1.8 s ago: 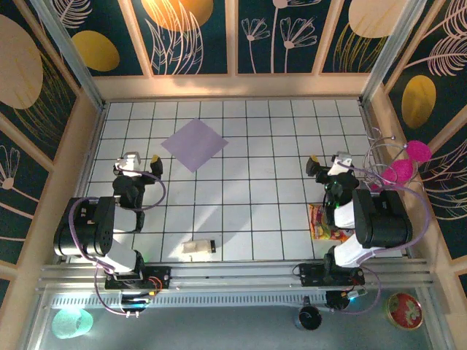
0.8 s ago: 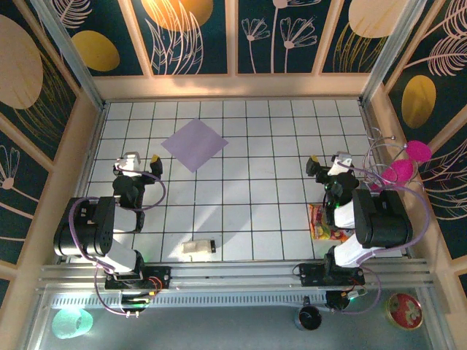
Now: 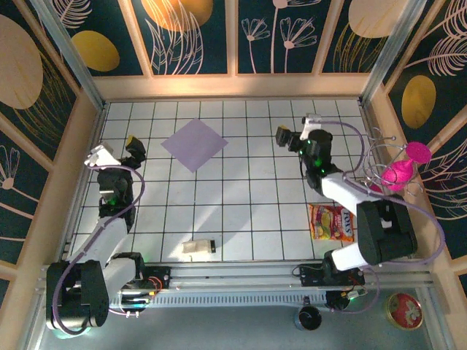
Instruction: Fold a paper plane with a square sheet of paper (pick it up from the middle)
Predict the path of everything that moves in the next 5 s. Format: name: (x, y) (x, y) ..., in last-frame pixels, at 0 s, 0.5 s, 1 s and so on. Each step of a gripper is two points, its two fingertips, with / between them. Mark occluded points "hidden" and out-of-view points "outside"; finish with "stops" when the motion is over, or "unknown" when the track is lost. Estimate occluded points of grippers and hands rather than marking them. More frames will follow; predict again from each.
purple square sheet of paper: (195, 144) (195, 144) (198, 145) (201, 147) (217, 159) (237, 178) (237, 181) (238, 180) (237, 179) (233, 179) (231, 179)
robot's left gripper: (107, 150)/(130, 137) (152, 148)/(161, 136) (179, 132)/(186, 124) (183, 143)/(188, 137) (206, 152)/(213, 149) (226, 172)/(234, 171) (223, 175)/(226, 173) (221, 179)/(222, 178) (222, 178)/(223, 177) (220, 181)/(222, 179) (218, 181)/(225, 171)
robot's right gripper: (282, 127)/(307, 128) (264, 138)/(281, 146) (263, 141)/(277, 149) (265, 143)/(279, 152) (268, 143)/(282, 153) (272, 147)/(286, 156) (257, 162)/(264, 166) (255, 171)/(259, 173) (253, 173)/(255, 174) (245, 174)/(247, 175) (241, 174)/(243, 175)

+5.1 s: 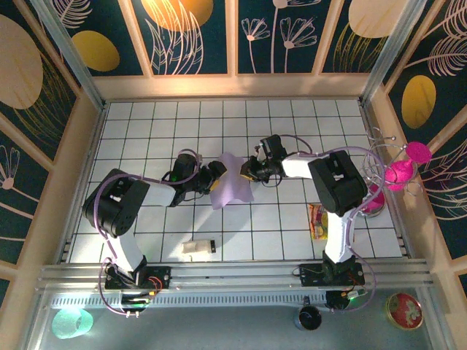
purple square sheet of paper: (231, 179) (225, 181) (228, 169) (233, 163) (236, 162) (236, 163) (243, 164) (241, 162) (235, 166) (233, 170) (232, 171)
robot's left gripper: (218, 181)/(226, 170) (217, 181)/(225, 172) (218, 177)/(222, 174) (230, 156)/(232, 154) (229, 160)/(231, 158) (228, 162)/(230, 159) (216, 164)/(225, 155) (196, 154)/(212, 144) (200, 172)/(213, 163) (212, 175)/(223, 168) (217, 171)/(227, 166)
robot's right gripper: (240, 174)/(242, 175) (230, 176)/(232, 178) (239, 164)/(243, 167) (243, 152)/(251, 157) (242, 155)/(246, 158) (244, 162)/(245, 162) (250, 157)/(250, 157) (244, 144)/(244, 145) (231, 164)/(231, 164) (235, 165)/(235, 165) (236, 166)/(236, 166)

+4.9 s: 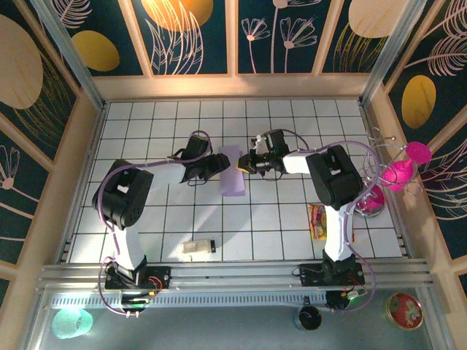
robot's left gripper: (217, 170)/(227, 165) (218, 173)/(226, 169) (218, 174)/(226, 171) (217, 174)/(227, 172) (217, 175)/(227, 173) (216, 175)/(227, 173) (216, 175)/(227, 173) (216, 175)/(227, 173) (216, 175)/(227, 173) (217, 173)/(228, 172) (211, 161)/(222, 159)
robot's right gripper: (236, 166)/(236, 166) (238, 165)/(239, 167) (253, 157)/(256, 159) (253, 160)/(256, 162) (253, 164)/(256, 166) (252, 164)/(254, 166) (247, 165)/(249, 166) (241, 169)/(243, 170) (238, 172)/(239, 172) (240, 175)/(240, 175) (240, 175)/(240, 175)

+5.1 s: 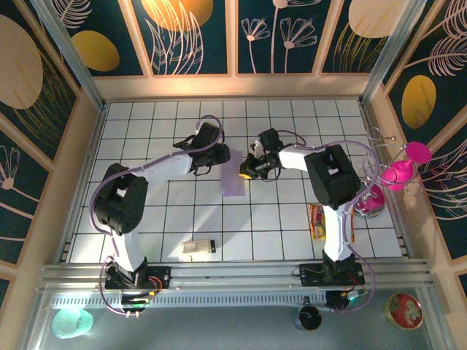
robot's left gripper: (216, 156)/(225, 155) (235, 168)/(235, 168) (233, 175)/(233, 175) (223, 176)/(223, 176) (217, 168)/(217, 168) (227, 171)/(227, 171) (207, 163)/(207, 163) (228, 162)/(228, 162) (220, 159)/(220, 159) (212, 150)/(212, 150) (222, 151)/(222, 151)

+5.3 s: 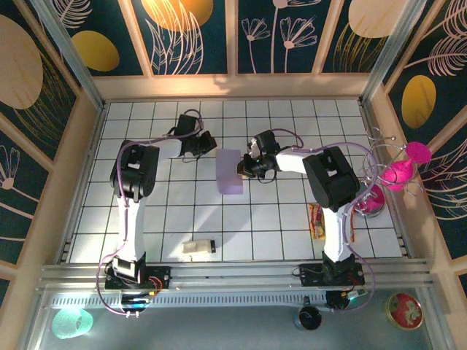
robot's left gripper: (214, 146)/(214, 146) (208, 150)/(208, 150) (224, 178)/(224, 178) (218, 183)/(218, 183) (223, 174)/(223, 174) (224, 185)/(224, 185) (213, 197)/(213, 197) (209, 179)/(213, 177) (222, 163)/(229, 159) (226, 164)/(232, 160) (226, 166)/(233, 162)
robot's right gripper: (240, 176)/(240, 176) (240, 176)/(240, 176) (240, 176)/(240, 176) (240, 176)/(240, 176) (240, 176)/(240, 176) (240, 176)/(240, 176) (240, 176)/(240, 176) (241, 169)/(244, 170) (247, 165)/(254, 170) (252, 169)/(259, 175) (249, 174)/(256, 179)

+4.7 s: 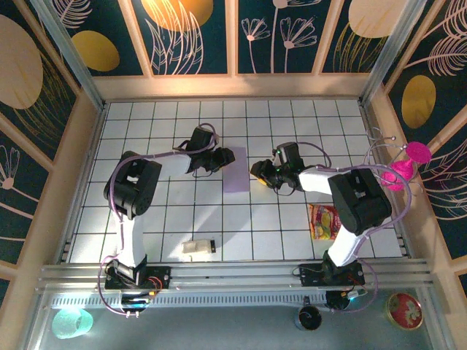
robot's right gripper: (251, 172)/(257, 177) (248, 175)/(254, 180) (244, 181)/(250, 185) (247, 184)/(253, 188) (244, 180)/(247, 183) (246, 184)/(246, 184) (249, 188)/(249, 188) (248, 189)/(248, 189) (244, 182)/(244, 182) (237, 181)/(237, 181) (237, 182)/(237, 182)

